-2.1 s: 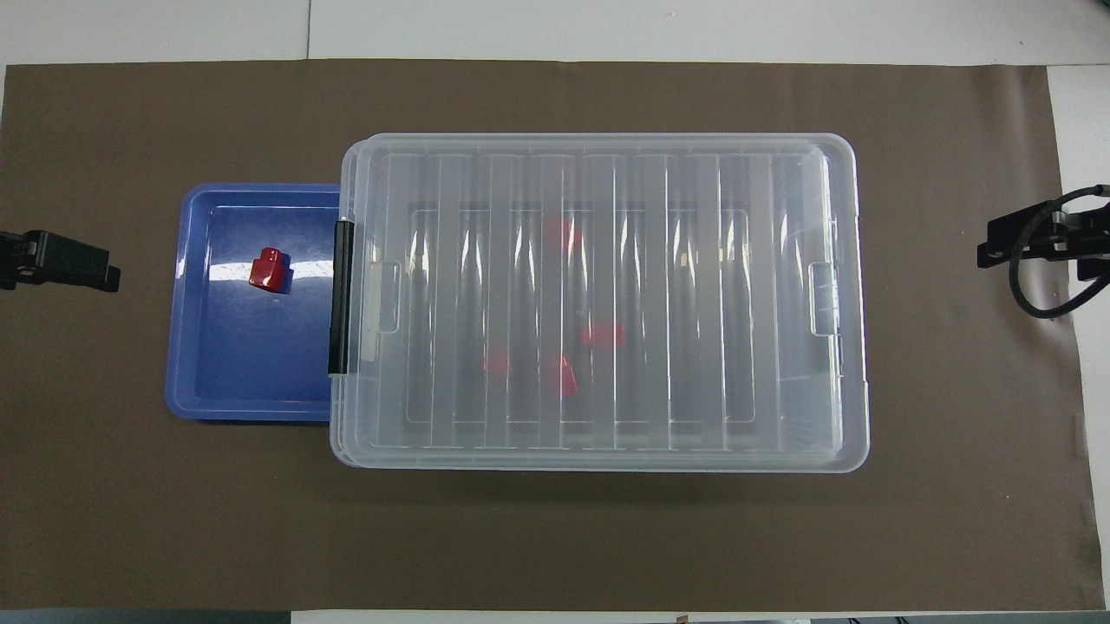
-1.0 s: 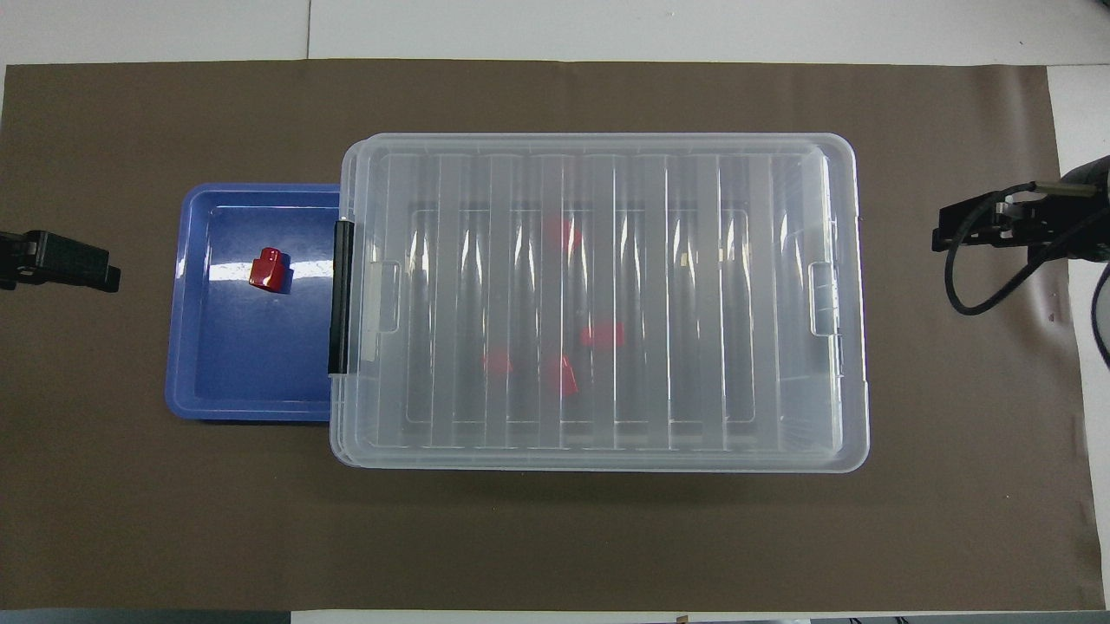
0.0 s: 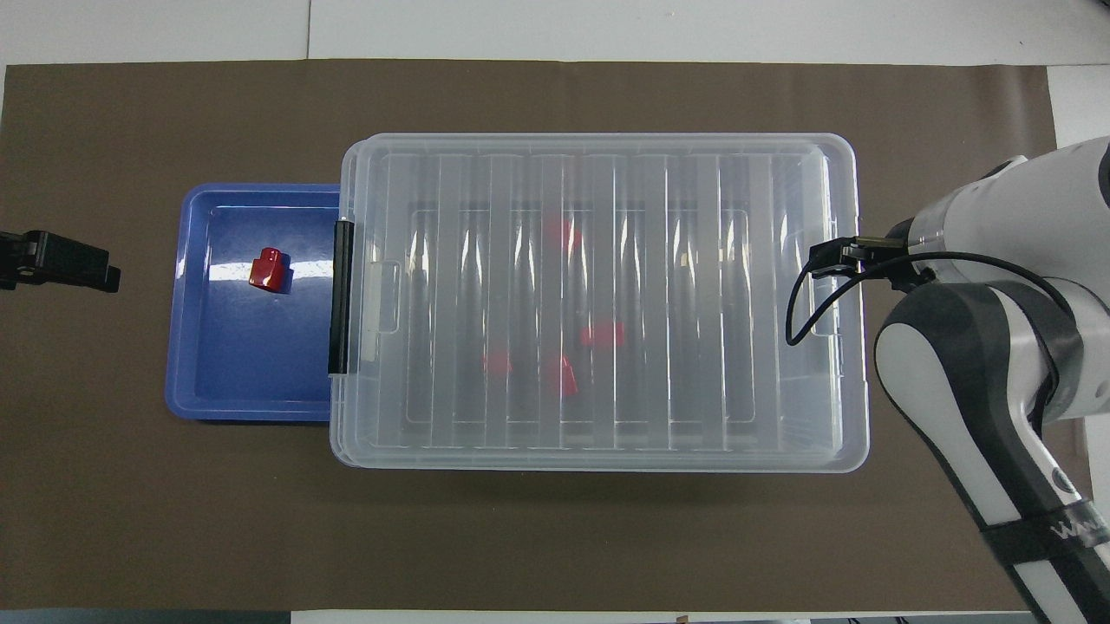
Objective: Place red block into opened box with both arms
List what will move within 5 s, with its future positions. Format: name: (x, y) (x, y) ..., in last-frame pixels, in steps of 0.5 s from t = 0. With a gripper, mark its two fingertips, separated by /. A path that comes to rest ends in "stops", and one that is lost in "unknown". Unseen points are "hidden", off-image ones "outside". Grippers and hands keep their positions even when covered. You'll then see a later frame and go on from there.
red block: (267, 270) (267, 270) (267, 270) (267, 270) (267, 270) (267, 270) (267, 270) (263, 267) (220, 253) (319, 265) hidden
clear ribbed plastic lid: (604, 302) (610, 302) (641, 302) (687, 302) (724, 302) (755, 303) (779, 303) stops
robot's left gripper: (102, 277)/(5, 276) (103, 279)/(6, 278) (166, 265)/(78, 261) (239, 276)/(165, 271) (282, 266)/(218, 258) (293, 271)/(233, 263) (290, 274)/(236, 267) (273, 274)/(252, 271) (228, 267)/(202, 262) (336, 281)/(308, 279) (443, 287)/(418, 288)
robot's right gripper: (893, 277)/(820, 267) (912, 287)/(840, 279) (945, 286)/(872, 282) (996, 286)/(924, 287) (1032, 289)/(960, 294) (1060, 293)/(988, 300) (1087, 296)/(1015, 304) (1085, 289)/(1012, 299) (1062, 272)/(976, 275) (1092, 307)/(999, 309) (1087, 306)/(996, 308)

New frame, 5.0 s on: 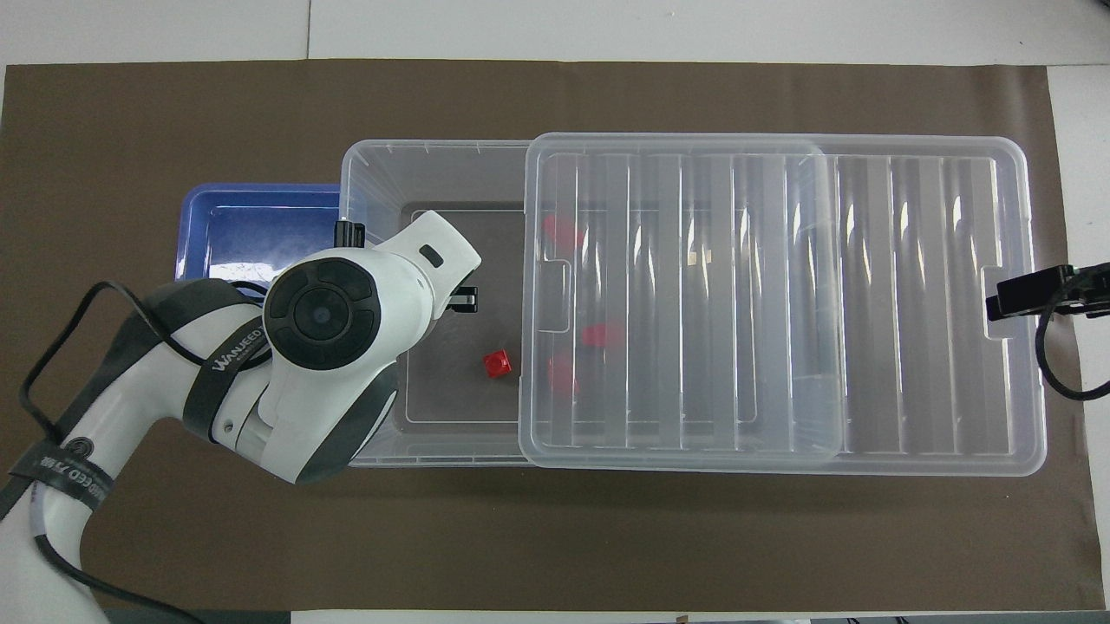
clear ribbed plastic lid: (780, 303) (780, 303) (780, 303) (780, 303) (780, 303) (780, 303) (780, 303) (780, 303) (767, 302) (728, 299) (669, 298)
robot's left gripper: (441, 289)/(415, 289) (460, 270)/(436, 271) (459, 262)/(437, 264) (466, 261)/(429, 263) (476, 248)/(413, 252) (441, 251)/(367, 258) (332, 242)/(249, 246) (229, 234)/(140, 230) (136, 242)/(43, 242) (125, 261)/(30, 257) (132, 270)/(37, 266)
robot's right gripper: (1087, 306)/(996, 308) (1087, 305)/(996, 307) (1087, 305)/(996, 307) (1078, 305)/(997, 310) (1062, 296)/(1038, 299) (1093, 297)/(1093, 297) (1080, 306)/(1080, 306) (1049, 308)/(1048, 308) (1025, 303)/(1024, 303) (985, 295)/(984, 296) (918, 290)/(917, 290)

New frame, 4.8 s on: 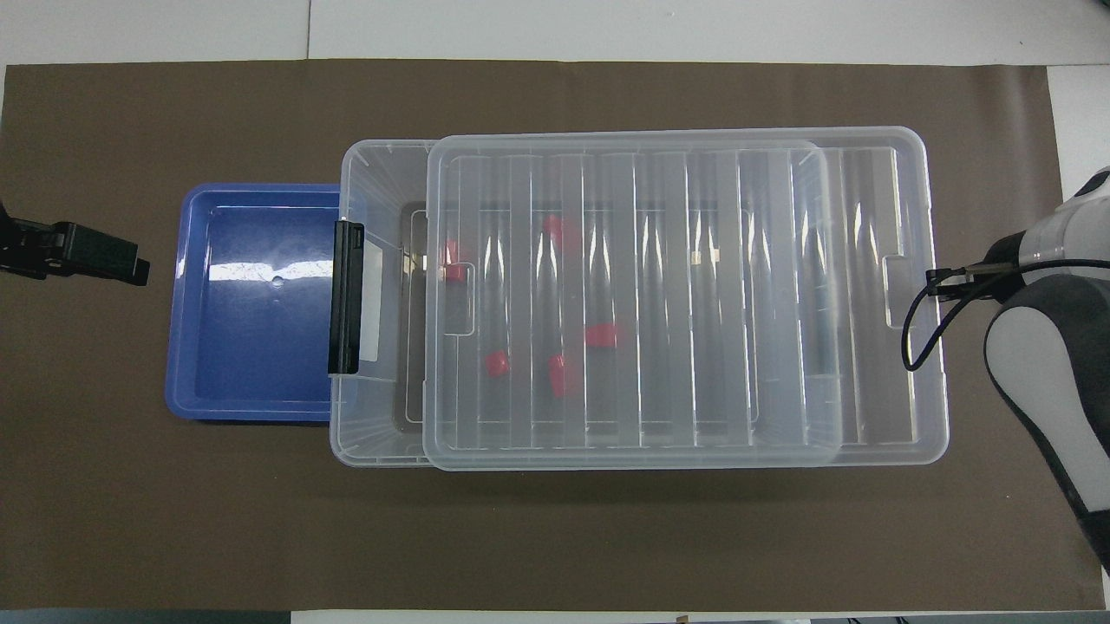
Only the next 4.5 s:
clear ribbed plastic lid: (683, 298) (643, 298) (611, 300) (597, 300) stops
robot's right gripper: (937, 291)/(936, 291) (894, 291)/(893, 291) (869, 292)/(869, 292) (857, 294)/(857, 294) (937, 288)/(903, 286) (1062, 293)/(967, 287) (1067, 296)/(972, 289) (1080, 303)/(985, 294) stops

